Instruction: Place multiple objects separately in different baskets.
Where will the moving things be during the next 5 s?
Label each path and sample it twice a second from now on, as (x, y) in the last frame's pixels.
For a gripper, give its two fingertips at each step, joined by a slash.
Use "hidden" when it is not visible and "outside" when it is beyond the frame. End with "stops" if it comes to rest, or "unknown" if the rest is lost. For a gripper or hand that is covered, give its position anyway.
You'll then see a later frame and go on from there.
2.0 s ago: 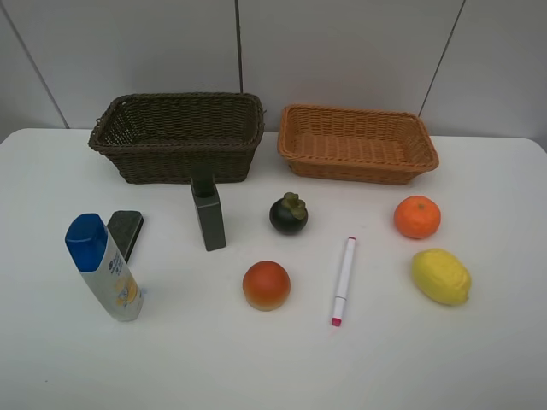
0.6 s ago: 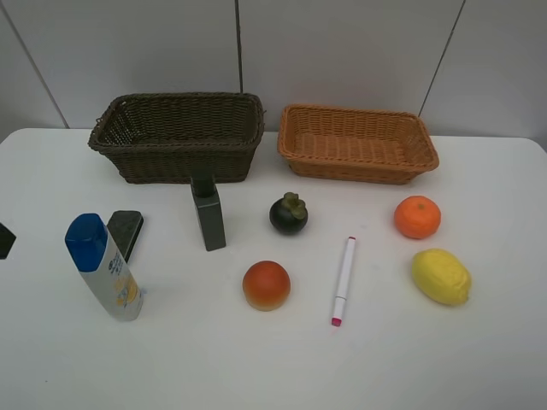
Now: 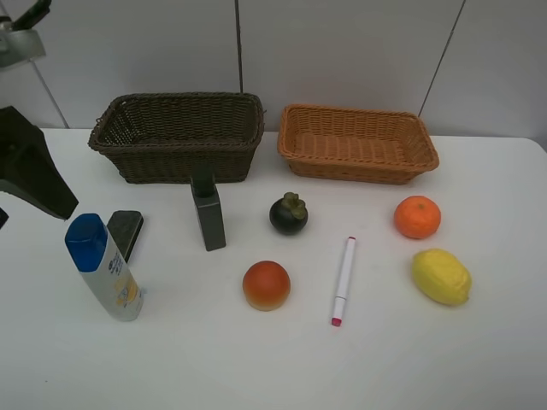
white shampoo bottle with blue cap: (104, 267) (104, 267) (104, 267) (105, 269) (107, 273) (107, 161) (109, 83) (117, 106) (118, 117) (118, 128) (118, 128)
left gripper: (0, 227)/(68, 216) (30, 253)/(108, 252) (46, 266)/(123, 265) (63, 278)/(131, 278) (76, 280)/(116, 281) (78, 164)/(111, 163) (82, 82)/(111, 80) (76, 113)/(107, 110) (37, 145)/(75, 138) (0, 177)/(46, 168) (0, 233)/(73, 233)

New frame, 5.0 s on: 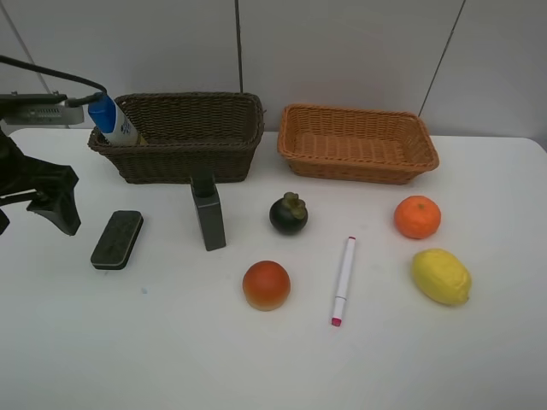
black and blue board eraser: (117, 239) (117, 239) (117, 239) (117, 239) (111, 228) (118, 192) (157, 129) (191, 108) (208, 143) (208, 143) hidden
left gripper: (0, 233)/(73, 233) (61, 239)/(114, 234) (87, 240)/(141, 240) (88, 242)/(136, 243) (86, 232)/(127, 233) (98, 197)/(131, 196) (140, 134)/(169, 131) (160, 89)/(195, 81) (152, 91)/(207, 75) (167, 125)/(229, 114) (176, 159)/(240, 157)

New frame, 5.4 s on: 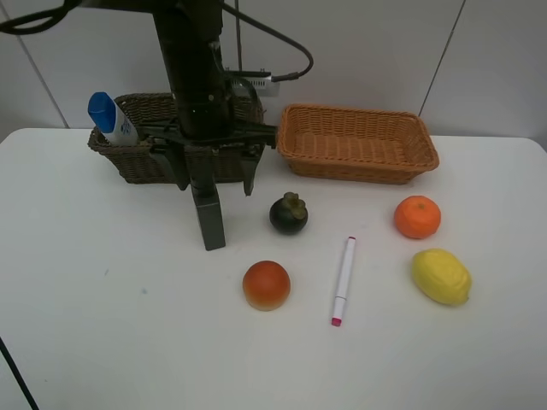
dark green rectangular bottle: (208, 211) (208, 211) (208, 210) (220, 148) (190, 91) (182, 115) (166, 114) (158, 127) stops
left gripper: (183, 189)/(249, 195) (178, 211)/(240, 219) (185, 218)/(223, 224) (198, 156)/(229, 158) (170, 102)/(198, 102) (148, 105)/(183, 110) (154, 97)/(207, 92) (216, 192)/(272, 205) (235, 244)/(286, 275) (241, 263)/(287, 301) (239, 276)/(282, 313)

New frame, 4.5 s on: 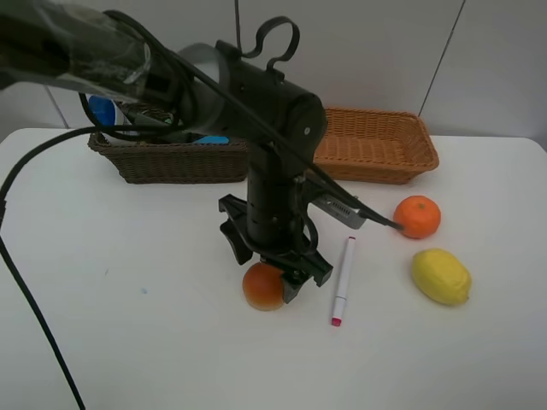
red-orange peach: (266, 285) (266, 285) (263, 286) (277, 257) (319, 147) (337, 109) (337, 121) (339, 131) (344, 139) (348, 146) (348, 146)
left gripper: (241, 263)/(287, 302) (239, 277)/(281, 314) (242, 283)/(275, 312) (258, 257)/(293, 283) (298, 149)/(339, 162) (317, 111)/(357, 118) (319, 123)/(354, 129) (312, 137)/(347, 142) (295, 153)/(338, 157) (265, 171)/(312, 174) (140, 209)/(165, 208)

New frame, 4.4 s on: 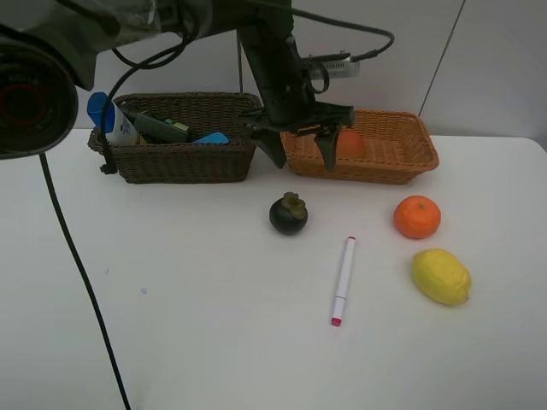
left gripper: (280, 167)/(330, 170) (155, 205)/(183, 204) (30, 243)/(36, 237) outside outside outside outside outside outside outside outside
right gripper: outside outside outside outside outside outside outside outside (476, 249)/(545, 249) (442, 274)/(512, 271) (416, 283)/(480, 273)

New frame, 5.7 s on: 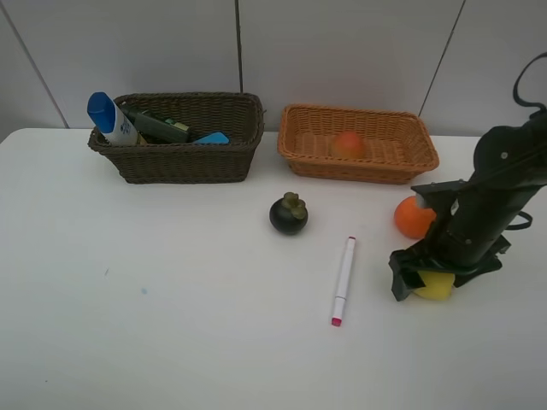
yellow lemon: (432, 274) (436, 272) (440, 252) (418, 206) (397, 160) (389, 144) stops
right gripper: (398, 299)/(457, 285) (401, 296)/(459, 282) (414, 275)/(464, 259) (399, 218)/(450, 207) (385, 162)/(436, 156) (387, 150)/(441, 149) (396, 179)/(455, 182) (392, 212)/(448, 210) (388, 225)/(442, 220) (392, 232)/(444, 225) (397, 235)/(446, 226)

